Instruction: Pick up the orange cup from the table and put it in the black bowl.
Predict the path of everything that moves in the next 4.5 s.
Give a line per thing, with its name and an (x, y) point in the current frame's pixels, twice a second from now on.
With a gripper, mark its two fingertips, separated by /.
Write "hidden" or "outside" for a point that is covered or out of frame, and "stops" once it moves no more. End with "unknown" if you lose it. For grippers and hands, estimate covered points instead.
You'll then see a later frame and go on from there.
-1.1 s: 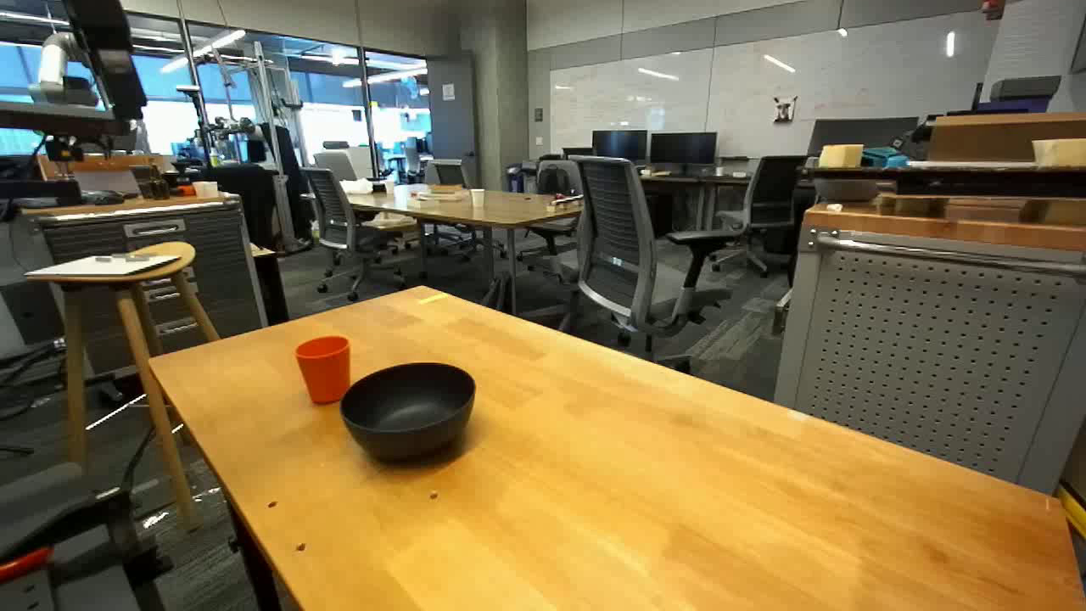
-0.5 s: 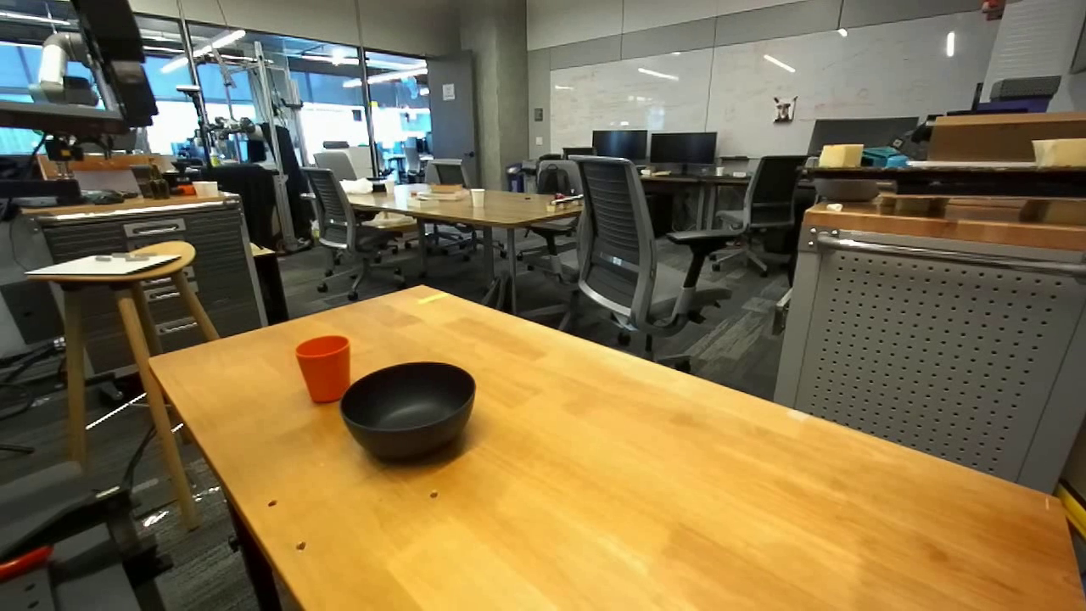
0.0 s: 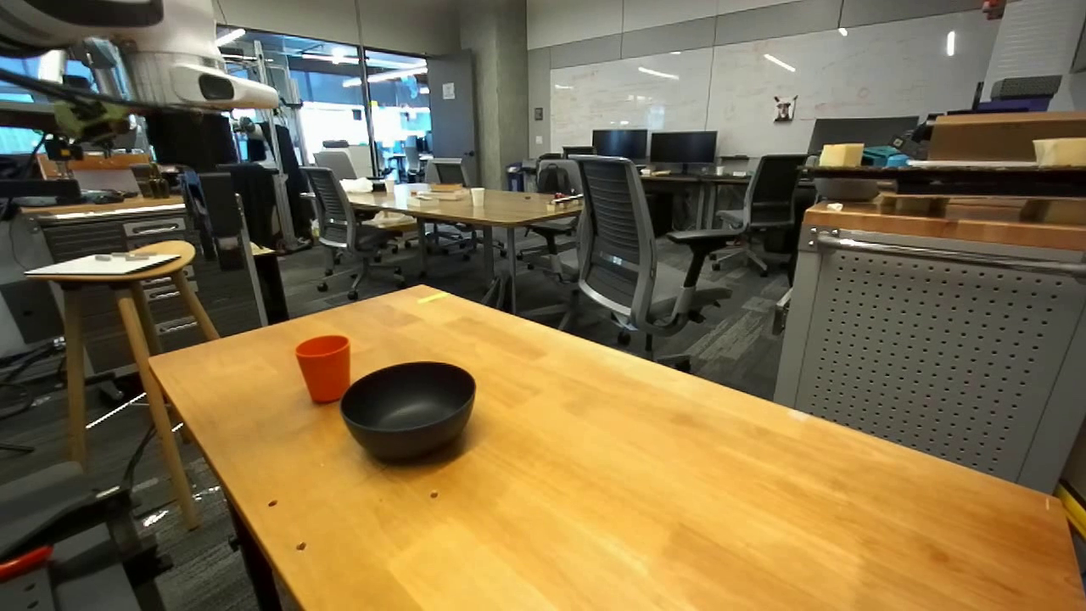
orange cup: (324, 368) (324, 368) (324, 368) (327, 367) (346, 341) (378, 287) (384, 327) (389, 361) (392, 379) (395, 396)
gripper: (235, 270)/(218, 262) (296, 327)/(277, 317) (340, 355)/(321, 348) (346, 383)/(339, 378) (350, 363)/(349, 363) (397, 275)/(396, 275) (403, 322)/(403, 322) (381, 390)/(382, 389) (395, 401)/(396, 396) (399, 342)/(397, 328)

